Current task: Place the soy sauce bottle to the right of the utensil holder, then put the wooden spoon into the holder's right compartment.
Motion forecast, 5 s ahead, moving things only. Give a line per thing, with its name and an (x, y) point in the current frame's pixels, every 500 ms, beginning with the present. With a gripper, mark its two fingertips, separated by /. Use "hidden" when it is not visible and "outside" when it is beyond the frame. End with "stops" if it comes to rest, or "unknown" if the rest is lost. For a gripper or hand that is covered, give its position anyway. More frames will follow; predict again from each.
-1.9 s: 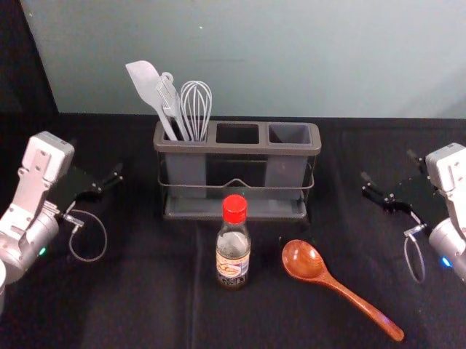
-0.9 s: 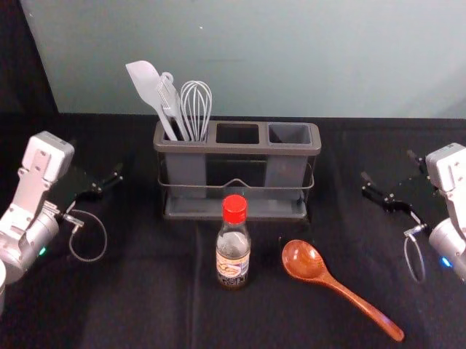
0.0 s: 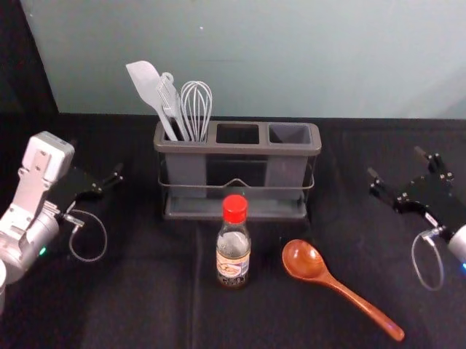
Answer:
soy sauce bottle with red cap: (234, 244) (234, 244) (234, 244) (234, 244) (234, 244) (234, 244) (236, 242) (248, 234) (259, 226) (286, 214) (325, 201)
robot's right gripper: (370, 175)/(413, 153) (348, 219)/(383, 187) (289, 253)/(314, 210) (240, 251)/(263, 206) (223, 235)/(247, 194) (211, 229)/(236, 189) (214, 224)/(233, 193) (220, 216)/(230, 200) (226, 209)/(236, 192) (309, 182)/(322, 167) (359, 171)/(373, 158)

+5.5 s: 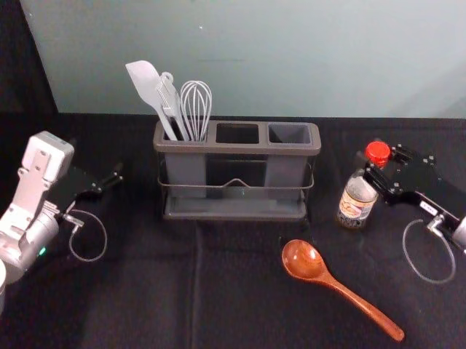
soy sauce bottle with red cap: (363, 187) (349, 175) (341, 170) (339, 171) (337, 170) stops
robot's right gripper: (359, 159)/(373, 148) (346, 148)/(359, 138) (337, 143)/(350, 134) (334, 144)/(347, 134) (332, 146)/(348, 135) (325, 152)/(355, 130) (324, 153)/(357, 129) (331, 147)/(365, 122) (346, 146)/(382, 116) (322, 202)/(354, 165) (295, 270)/(322, 236)

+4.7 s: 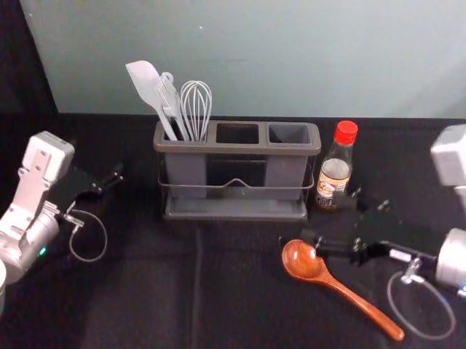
wooden spoon: (336, 286) (336, 286) (336, 286) (336, 286) (336, 286) (336, 285) (335, 284) (336, 284) (334, 272) (328, 220) (319, 167)
robot's right gripper: (306, 236)/(335, 198) (293, 280)/(319, 247) (290, 280)/(315, 245) (290, 275)/(314, 242) (285, 275)/(310, 242) (282, 276)/(307, 243) (280, 275)/(305, 242) (282, 272)/(303, 245) (281, 262)/(302, 234) (276, 197)/(303, 168) (279, 131)/(313, 99)

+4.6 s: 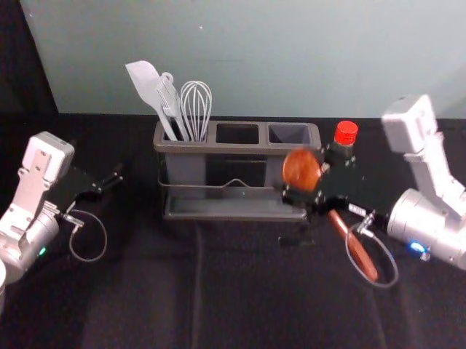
wooden spoon: (326, 208) (318, 157) (309, 107) (301, 56) (286, 49) (277, 49) (275, 58) (275, 73) (277, 92) (279, 104) (279, 112)
robot's right gripper: (276, 183)/(304, 153) (283, 114)/(318, 82) (293, 46)/(332, 17) (258, 15)/outside (245, 11)/outside (235, 10)/outside (235, 19)/outside (236, 37)/(271, 14) (241, 59)/(275, 36) (244, 75)/(277, 52) (246, 84)/(279, 61)

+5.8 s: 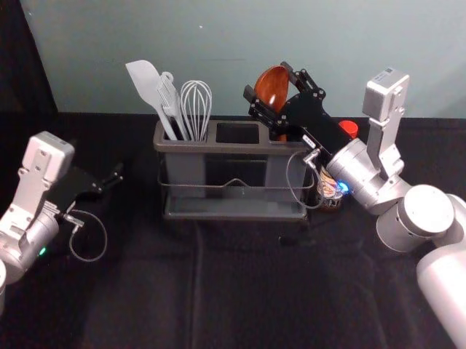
wooden spoon: (280, 124) (280, 133) stops
robot's right gripper: (246, 92)/(279, 70) (244, 94)/(282, 68) (244, 94)/(282, 68) (252, 80)/(296, 50) (282, 75)/(331, 48) (328, 105)/(380, 83) (349, 155)/(401, 137) (350, 194)/(399, 183) (343, 204)/(391, 193) stops

